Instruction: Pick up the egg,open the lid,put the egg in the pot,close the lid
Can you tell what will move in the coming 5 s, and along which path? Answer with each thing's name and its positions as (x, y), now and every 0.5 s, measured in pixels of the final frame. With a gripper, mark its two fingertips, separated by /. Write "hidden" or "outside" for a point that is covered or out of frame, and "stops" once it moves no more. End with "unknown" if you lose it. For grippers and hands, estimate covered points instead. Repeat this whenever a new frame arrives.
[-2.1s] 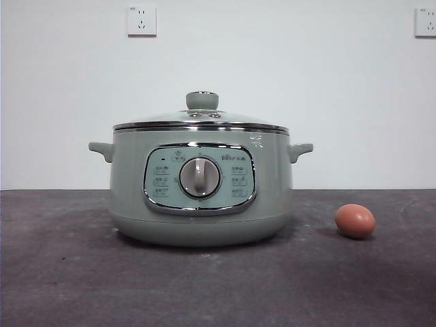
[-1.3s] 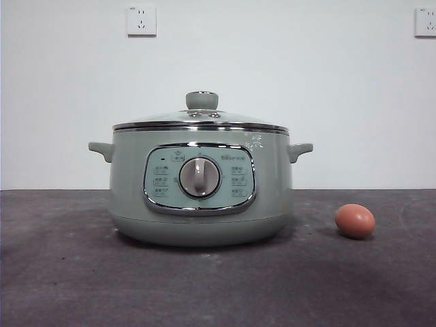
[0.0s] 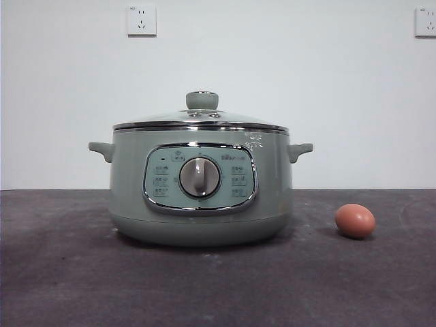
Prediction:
brown egg: (355, 221) (355, 221) (355, 221) (356, 221) (358, 221) (368, 181) (418, 26) (427, 6) (429, 1) (429, 1) (415, 2)
glass pot lid with green knob: (201, 117) (201, 117) (201, 117) (201, 117) (201, 117) (201, 117) (201, 117) (201, 117) (201, 117) (201, 117) (188, 90)
left gripper: outside outside outside outside outside outside (82, 36)/(119, 2) (158, 73)/(203, 51) (183, 103)/(227, 90) (187, 108)/(222, 100) (188, 109)/(217, 105)
right gripper: outside outside (351, 139)/(408, 147) (336, 197)/(384, 200) (341, 220)/(374, 217) (350, 181)/(383, 177) (401, 20)/(435, 25) outside outside outside outside

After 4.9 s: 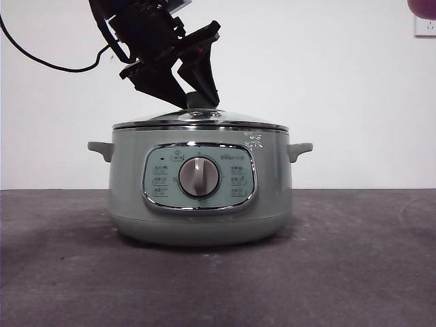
brown egg: (429, 1) (380, 4) (247, 42) hidden hidden hidden hidden hidden hidden hidden hidden
glass pot lid with green knob: (201, 117) (156, 23) hidden hidden hidden (140, 14) (177, 81) (192, 100) (196, 111) (200, 113) (204, 117)
left gripper: (188, 109)/(217, 105) outside outside outside outside outside (170, 63)/(200, 62) (179, 83)/(210, 81) (183, 97)/(214, 95) (187, 101)/(217, 99) (189, 108)/(223, 103)
right gripper: outside (354, 0)/(392, 4) (227, 47)/(258, 60) (184, 160)/(217, 164) (178, 168)/(222, 172) outside outside outside outside outside outside

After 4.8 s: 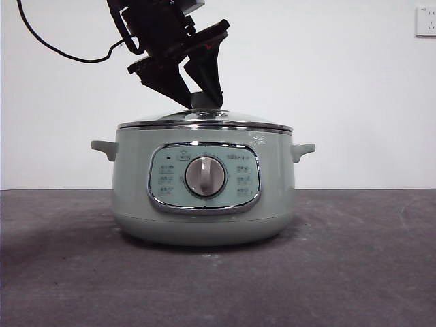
left gripper: (191, 108)/(221, 106) (185, 107)/(224, 100) (172, 89)/(220, 76) outside outside outside outside outside outside outside outside

